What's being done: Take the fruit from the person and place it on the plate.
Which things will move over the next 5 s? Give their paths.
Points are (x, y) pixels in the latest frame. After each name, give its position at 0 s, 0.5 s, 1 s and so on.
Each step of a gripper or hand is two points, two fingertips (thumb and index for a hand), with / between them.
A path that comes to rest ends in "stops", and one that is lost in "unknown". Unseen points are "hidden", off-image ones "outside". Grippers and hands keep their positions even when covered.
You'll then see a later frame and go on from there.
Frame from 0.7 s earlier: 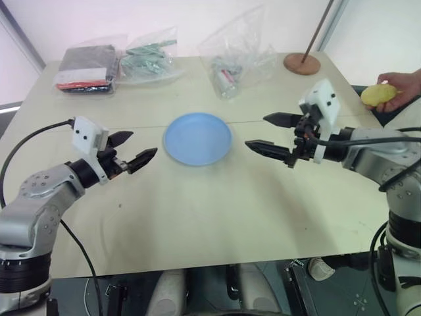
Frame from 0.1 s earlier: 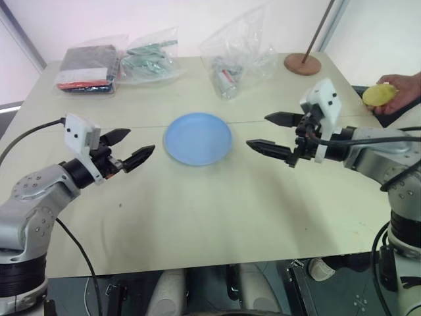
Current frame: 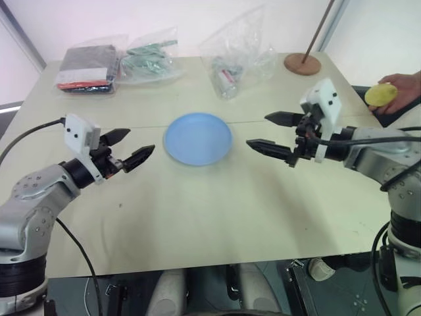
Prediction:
yellow pear: (381, 94) (371, 84) (271, 50) (142, 12) (136, 18) (133, 22) (131, 26) (132, 34) (155, 70) (178, 107) (192, 116)
left gripper: (130, 130)/(155, 145) (130, 130)/(155, 145) (130, 129)/(155, 145) (130, 127)/(156, 142) (129, 112)/(157, 126) (123, 83)/(156, 95) (118, 54)/(156, 64) (118, 44)/(154, 50) (144, 78)/(171, 85) (170, 112)/(187, 119) (178, 108)/(194, 119)
right gripper: (264, 117)/(246, 142) (265, 119)/(246, 142) (265, 111)/(244, 132) (257, 95)/(234, 111) (239, 95)/(214, 111) (242, 98)/(218, 116) (246, 101)/(222, 120) (248, 104)/(224, 123) (251, 105)/(227, 123) (255, 106)/(230, 124) (258, 107)/(233, 124)
human hand: (378, 82)/(368, 108) (361, 76)/(354, 93) outside outside (124, 1)/(113, 0) (119, 6)/(109, 3) (115, 10)/(106, 6) (131, 21)/(124, 14) (237, 62)/(231, 56) (344, 103)/(339, 98) (360, 110)/(356, 105)

